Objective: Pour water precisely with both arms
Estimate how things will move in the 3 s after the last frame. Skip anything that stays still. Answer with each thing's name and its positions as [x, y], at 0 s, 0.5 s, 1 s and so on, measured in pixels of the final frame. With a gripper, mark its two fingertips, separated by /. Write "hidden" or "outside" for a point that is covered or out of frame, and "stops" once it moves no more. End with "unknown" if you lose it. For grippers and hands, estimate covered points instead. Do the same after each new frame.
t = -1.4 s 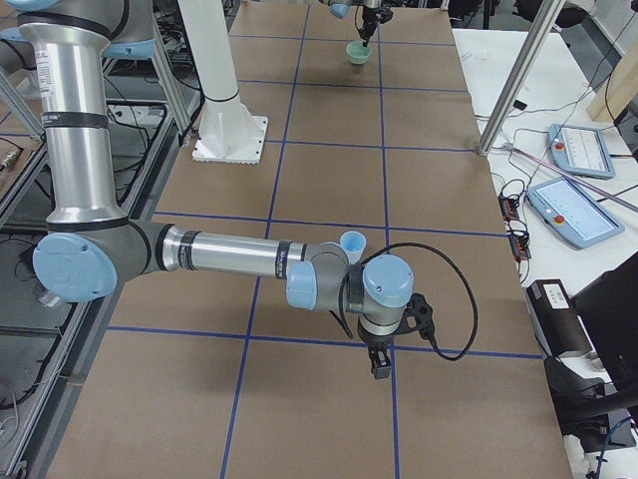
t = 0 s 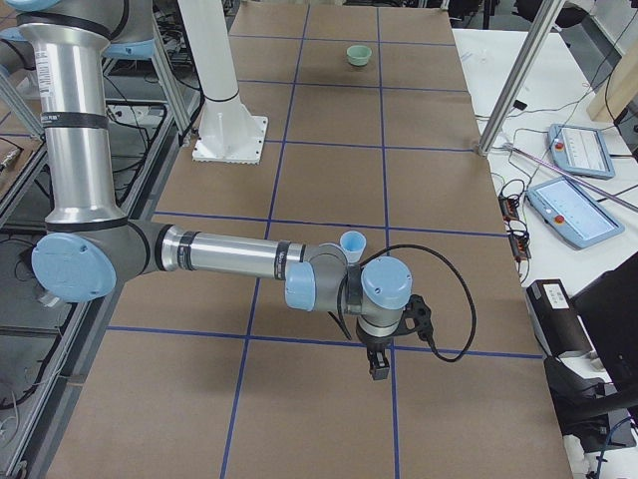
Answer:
robot's left gripper: outside/[380, 2] outside outside outside outside outside outside

